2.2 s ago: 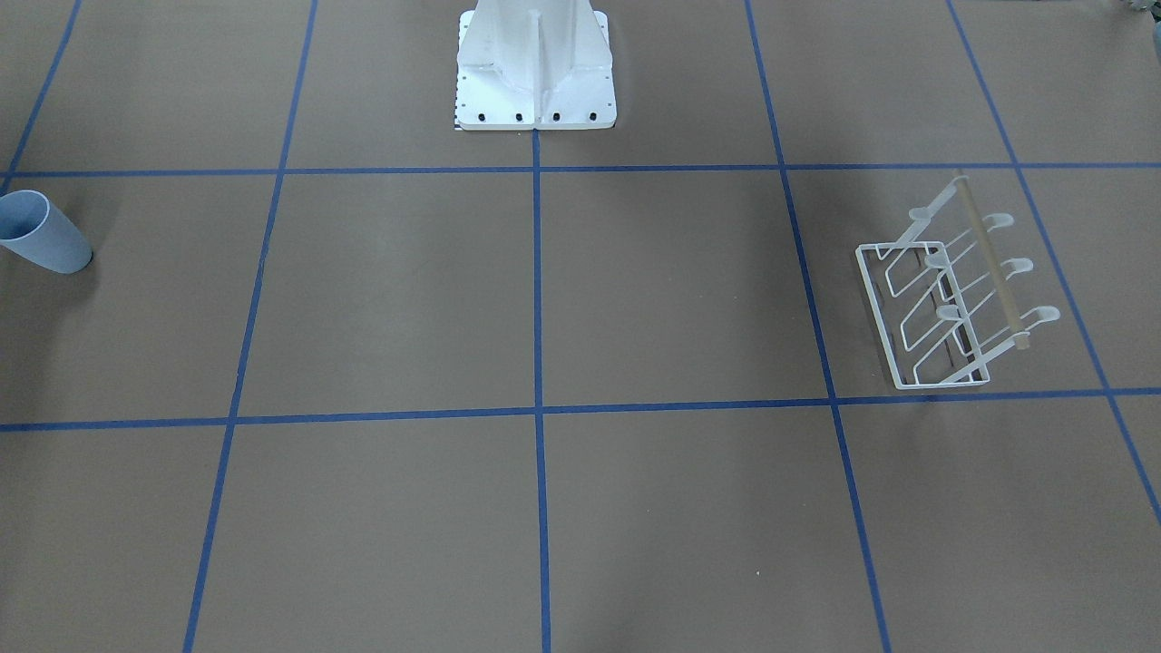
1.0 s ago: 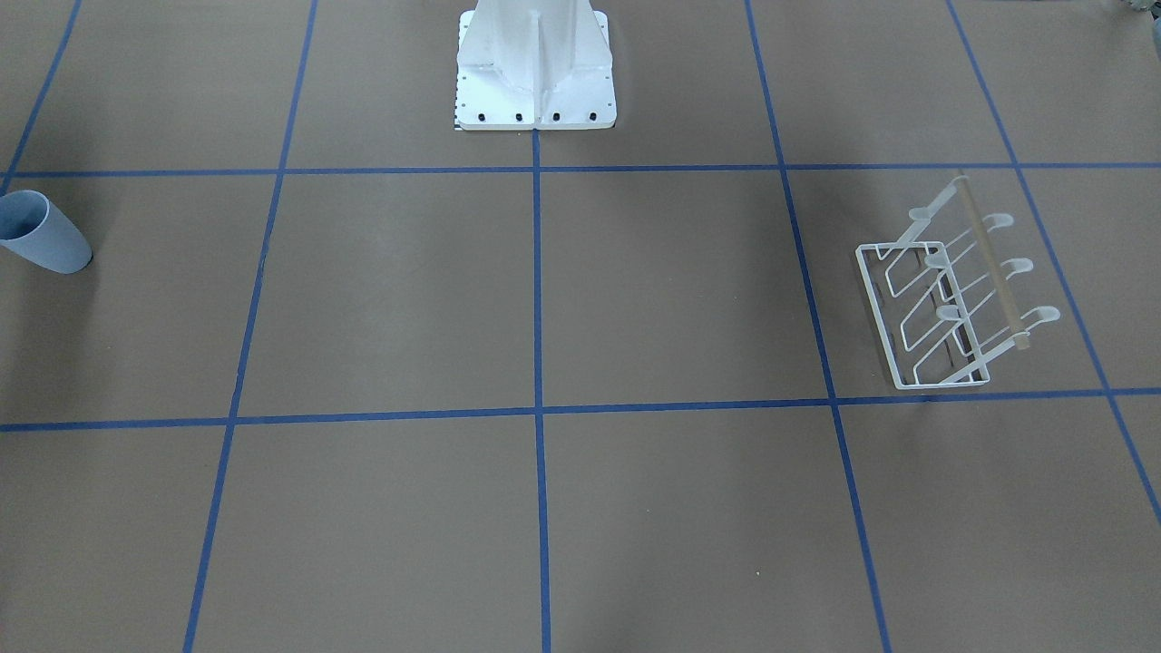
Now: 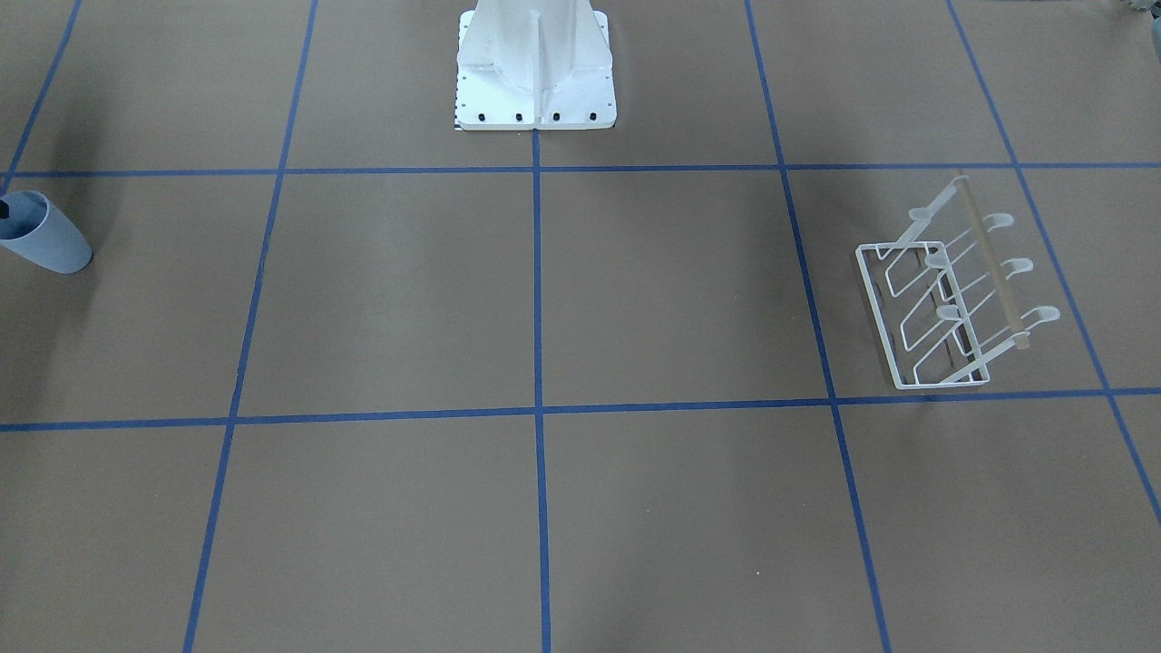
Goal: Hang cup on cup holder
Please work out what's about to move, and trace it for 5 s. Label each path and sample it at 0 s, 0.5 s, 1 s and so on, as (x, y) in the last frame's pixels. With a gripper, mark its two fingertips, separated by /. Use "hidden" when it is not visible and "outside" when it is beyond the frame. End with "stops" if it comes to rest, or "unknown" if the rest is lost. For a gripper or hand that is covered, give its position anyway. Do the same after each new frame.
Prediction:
light blue cup: (44, 232) (44, 232) (45, 246) (49, 272) (75, 289) (130, 272) (197, 203) (264, 134) (336, 81) (415, 48) (493, 16)
robot's left gripper: outside outside outside outside outside outside/(1123, 253) (1052, 281)/(981, 242) (856, 213)/(814, 161) (723, 134)/(692, 77) (653, 83)/(629, 23) (624, 55)/outside
robot's right gripper: (7, 210)/outside (18, 221)/outside (7, 233)/(4, 234) outside (14, 300)/(11, 301) (70, 287)/(67, 290) (117, 228)/(115, 231) (191, 162)/(189, 166) (315, 104)/(315, 108) (426, 63)/(426, 67) (491, 33)/(491, 37)

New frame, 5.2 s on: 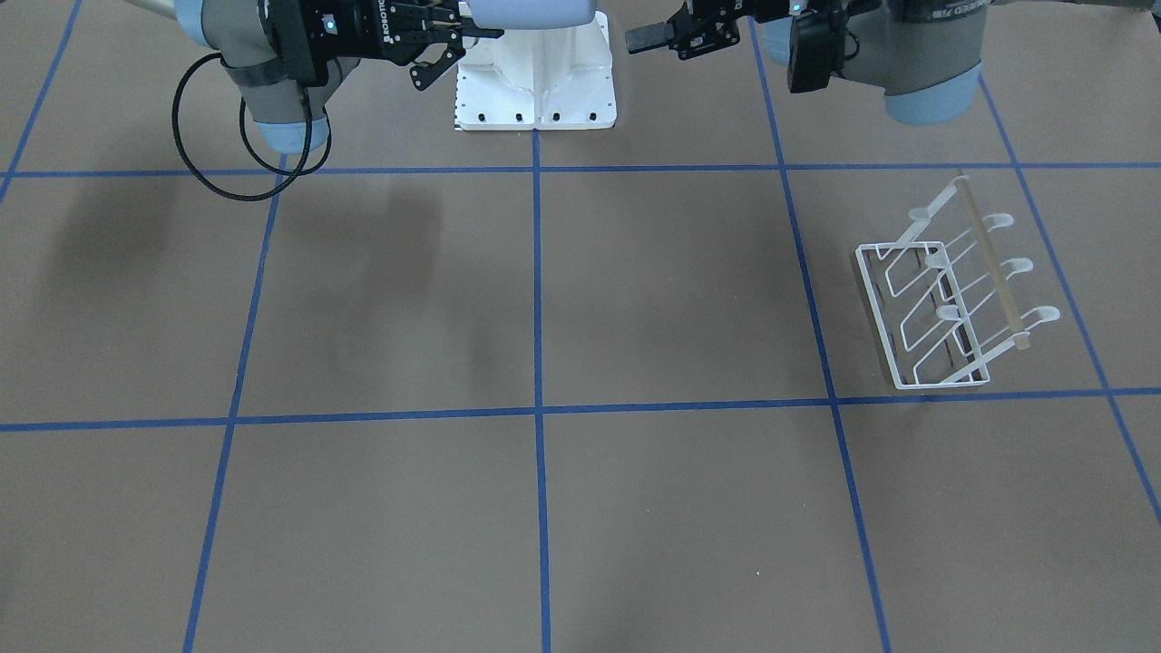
light blue cup: (532, 0) (539, 1) (546, 2) (553, 3) (560, 5) (565, 6) (569, 8) (573, 10) (578, 12) (606, 22) (668, 59)
robot's left gripper: (622, 48)/outside (618, 39)/outside (612, 35)/outside (611, 34)/outside (610, 34)/outside (610, 35)/outside (605, 35)/outside (604, 33)/outside (607, 34)/outside (625, 36)/outside (694, 83)/(685, 30)
robot's right gripper: (502, 27)/(502, 31) (511, 23)/(511, 27) (517, 31)/(517, 35) (524, 35)/(524, 39) (532, 36)/(532, 40) (536, 41)/(536, 45) (539, 44)/(539, 48) (538, 31)/(539, 56) outside/(501, 68) (418, 34)/(420, 124) (326, 194)/(299, 254)

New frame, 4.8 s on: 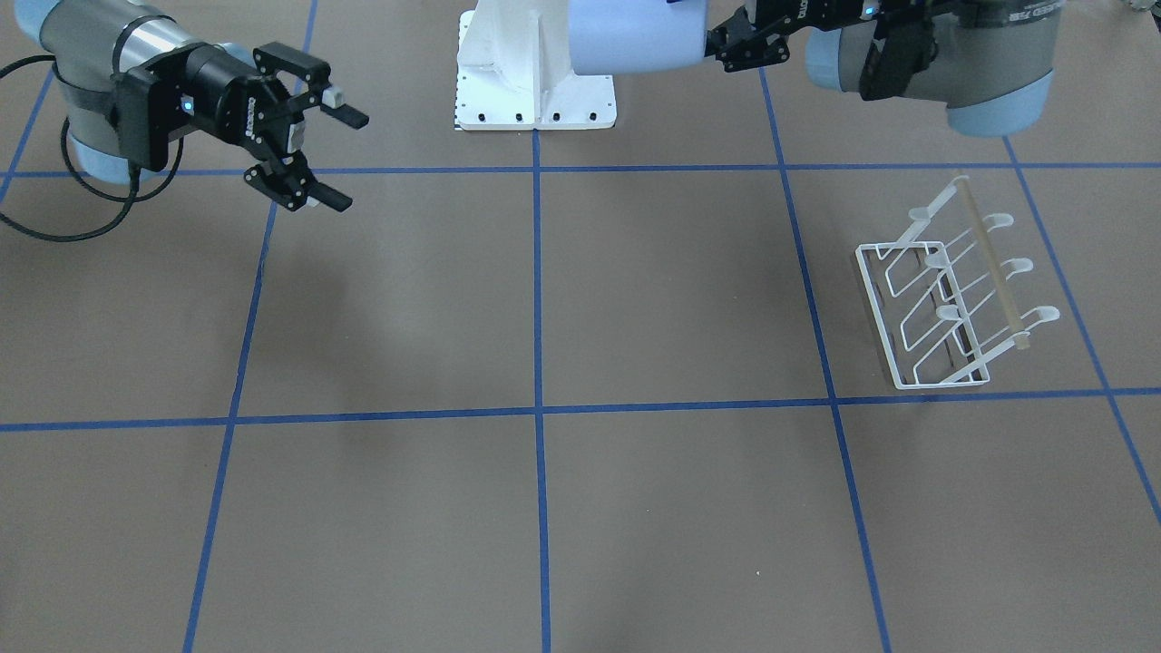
light blue cup: (635, 33) (720, 101) (802, 149) (883, 192) (959, 236) (984, 260) (980, 273) (975, 286) (966, 301) (954, 317) (939, 335)
robot's left gripper: (664, 57)/(659, 3) (755, 122)/(737, 74) (856, 165)/(826, 122) (923, 201)/(882, 166) (1000, 250)/(947, 226) (1045, 245)/(980, 235) (1028, 256)/(965, 248) (1014, 281)/(953, 271) (1000, 292)/(942, 283) (990, 316)/(934, 306) (972, 330)/(917, 321)
robot's right gripper: (365, 127)/(351, 202) (228, 273)/(184, 312) (67, 332)/outside outside outside stops

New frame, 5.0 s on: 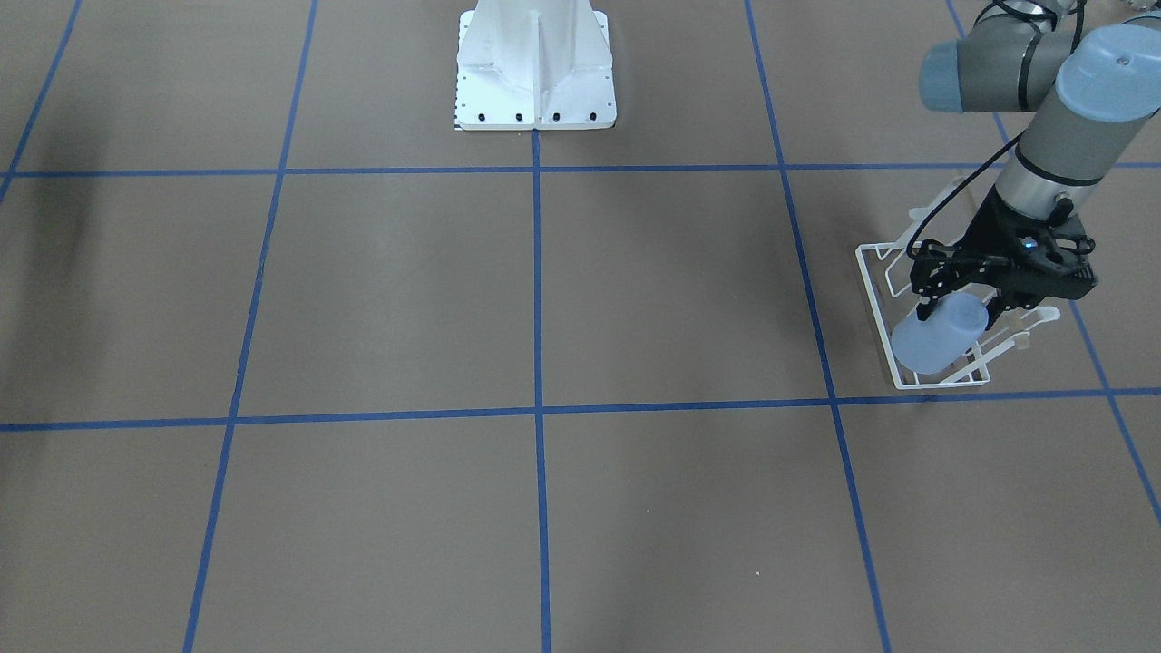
robot's left gripper: (973, 329)/(918, 320) (965, 349)/(911, 339) (970, 348)/(897, 333) (1004, 310)/(925, 295) outside/(1081, 285) outside outside outside outside stops

